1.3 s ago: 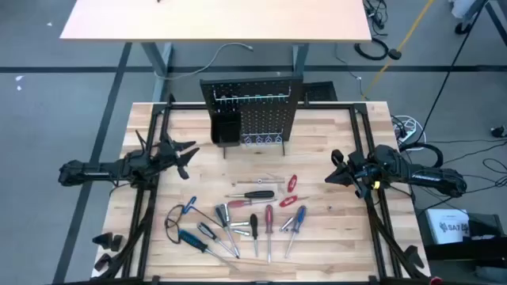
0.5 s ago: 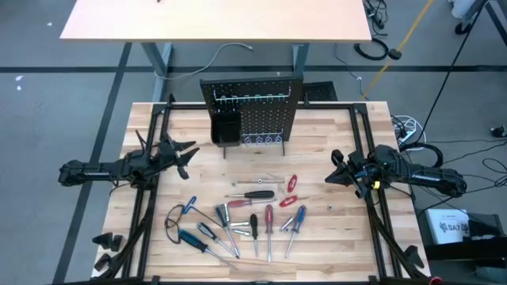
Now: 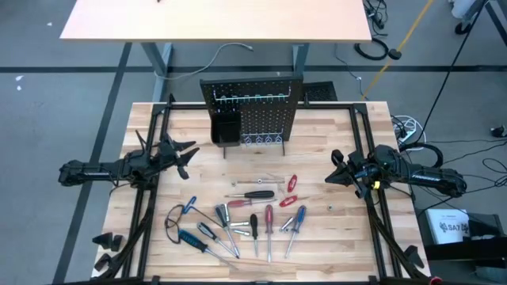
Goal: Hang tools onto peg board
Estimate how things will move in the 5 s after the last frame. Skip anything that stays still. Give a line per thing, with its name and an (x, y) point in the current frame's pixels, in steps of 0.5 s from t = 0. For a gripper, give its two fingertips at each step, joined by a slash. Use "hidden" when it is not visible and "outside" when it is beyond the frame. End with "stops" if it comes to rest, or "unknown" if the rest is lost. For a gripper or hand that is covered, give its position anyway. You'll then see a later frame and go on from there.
robot's left gripper: (197, 143)/(200, 148) (197, 143)/(200, 148) (197, 143)/(200, 148) (197, 143)/(200, 148) (197, 143)/(200, 148) (197, 143)/(200, 148) (197, 142)/(199, 148) (199, 149)/(200, 154) (206, 159)/(206, 166) (210, 185)/(210, 192) (215, 190)/(215, 198)
robot's right gripper: (325, 181)/(325, 181) (325, 181)/(325, 181) (325, 181)/(325, 181) (325, 181)/(325, 181) (325, 181)/(325, 181) (324, 180)/(324, 180) (321, 161)/(321, 161) (326, 150)/(326, 150) (301, 155)/(301, 155) (285, 180)/(285, 178) (282, 188)/(280, 180)

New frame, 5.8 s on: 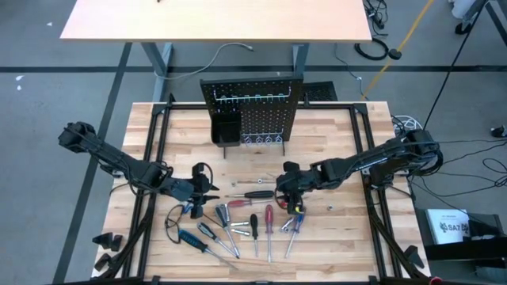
robot's left gripper: (219, 189)/(219, 196) (222, 181)/(223, 189) (219, 182)/(220, 189) (219, 183)/(220, 190) (219, 182)/(220, 188) (222, 179)/(223, 185) (221, 174)/(222, 180) (222, 175)/(223, 181) (222, 175)/(223, 181) (222, 175)/(223, 181) (222, 181)/(223, 187)
robot's right gripper: (277, 197)/(277, 190) (279, 195)/(280, 188) (274, 193)/(275, 186) (261, 200)/(261, 192) (249, 196)/(249, 189) (258, 188)/(259, 181) (261, 185)/(262, 179) (258, 184)/(259, 177) (260, 182)/(261, 176) (259, 185)/(261, 179) (263, 190)/(264, 183)

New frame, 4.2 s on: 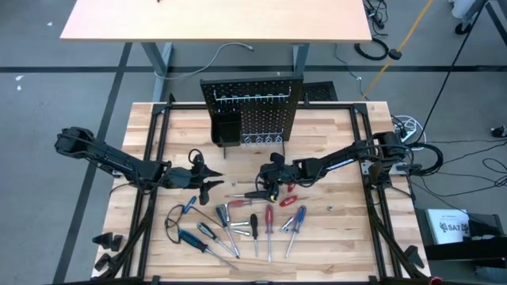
small metal nut: (234, 184) (234, 184) (234, 184) (234, 184) (234, 184) (234, 184) (234, 184) (234, 184) (226, 164) (224, 145) (226, 128)
robot's left gripper: (222, 175)/(223, 181) (222, 178)/(223, 184) (224, 178)/(225, 185) (230, 175)/(232, 185) (232, 177)/(234, 187) (234, 179)/(236, 189) (236, 183)/(236, 185) (237, 182)/(237, 185) (227, 163)/(227, 167) (222, 123)/(224, 127) (227, 123)/(229, 127)
robot's right gripper: (258, 182)/(259, 176) (262, 188)/(263, 182) (263, 191)/(264, 184) (264, 185)/(265, 178) stops

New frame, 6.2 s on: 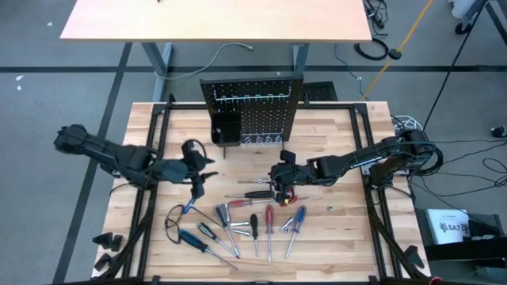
robot's left gripper: (215, 161)/(218, 172) (226, 173)/(228, 183) (241, 178)/(243, 188) (252, 175)/(254, 185) (258, 174)/(261, 183) (261, 176)/(263, 185) (260, 176)/(261, 185) (259, 177)/(261, 186) (260, 175)/(261, 184) (260, 178)/(261, 184) (264, 179)/(264, 182)

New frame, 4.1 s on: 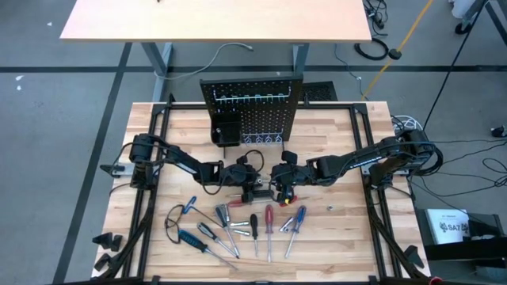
small silver wrench: (271, 181) (268, 183) (265, 186) (257, 185) (237, 155) (225, 129) (225, 128) (222, 132) stops
robot's left gripper: (260, 176)/(261, 184) (260, 179)/(261, 183) (264, 180)/(265, 183) (257, 192)/(257, 196) (233, 145)/(235, 149) (226, 123)/(229, 126) (226, 124)/(229, 127) (223, 121)/(230, 128) (227, 148)/(231, 158) (224, 192)/(224, 201) (227, 199)/(228, 208)

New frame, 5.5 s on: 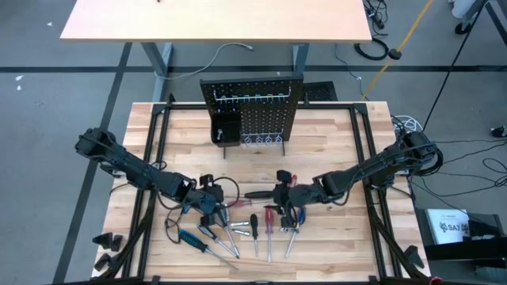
silver socket: (223, 211) (223, 211) (223, 211) hidden hidden (224, 208) (222, 174) (219, 141) (221, 133) (220, 131) hidden
robot's left gripper: (221, 198)/(221, 206) (222, 195)/(223, 203) (224, 199)/(225, 207) (222, 201)/(223, 208) (221, 201)/(222, 209) (222, 197)/(223, 200) (227, 191)/(227, 194) (221, 135)/(223, 138) (222, 128)/(224, 131) (219, 122)/(225, 130) (220, 129)/(225, 139)

